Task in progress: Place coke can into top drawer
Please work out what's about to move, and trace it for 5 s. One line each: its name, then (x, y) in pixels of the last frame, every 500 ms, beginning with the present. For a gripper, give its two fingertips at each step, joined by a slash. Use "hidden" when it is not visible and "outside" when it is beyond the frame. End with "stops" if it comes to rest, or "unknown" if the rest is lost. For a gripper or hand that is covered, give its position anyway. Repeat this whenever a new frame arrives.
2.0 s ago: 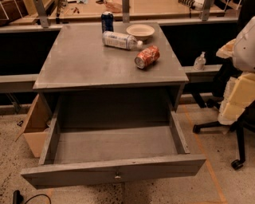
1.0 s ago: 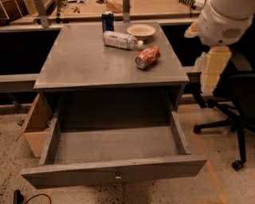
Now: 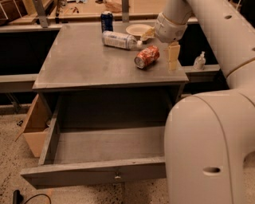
red coke can: (147, 57) (147, 57) (147, 57) (147, 57) (147, 57) (145, 57) (142, 57) (142, 57) (141, 57) (138, 55) (131, 50)
robot gripper with yellow fingers: (141, 39)/(172, 71) (136, 35)/(165, 69) (132, 38)/(164, 68) (130, 42)/(163, 67) (130, 45)/(160, 65) (131, 53)/(151, 65) (130, 59)/(146, 67) (130, 59)/(146, 67) (129, 58)/(145, 66) (125, 55)/(141, 65) (117, 50)/(133, 61)

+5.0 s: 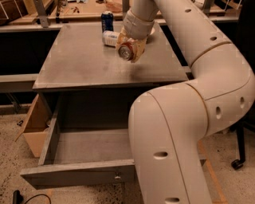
red coke can: (131, 50) (123, 62) (118, 68) (115, 70) (112, 73) (110, 89) (110, 119) (106, 137) (102, 139) (98, 139) (98, 140)
robot gripper with yellow fingers: (117, 50)/(133, 61) (109, 59)/(125, 73) (104, 62)/(119, 79) (100, 63)/(114, 82) (97, 63)/(110, 85) (97, 75)/(104, 100) (100, 104)/(102, 128) (97, 123)/(100, 145) (92, 126)/(95, 146) (89, 128)/(91, 147) (88, 128)/(90, 147)

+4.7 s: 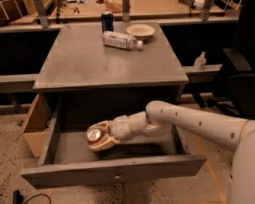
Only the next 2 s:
robot gripper with yellow fingers: (88, 128)/(90, 148) (88, 128)/(90, 147) (97, 117)/(98, 148) (112, 107)/(112, 141) (130, 113)/(129, 118)

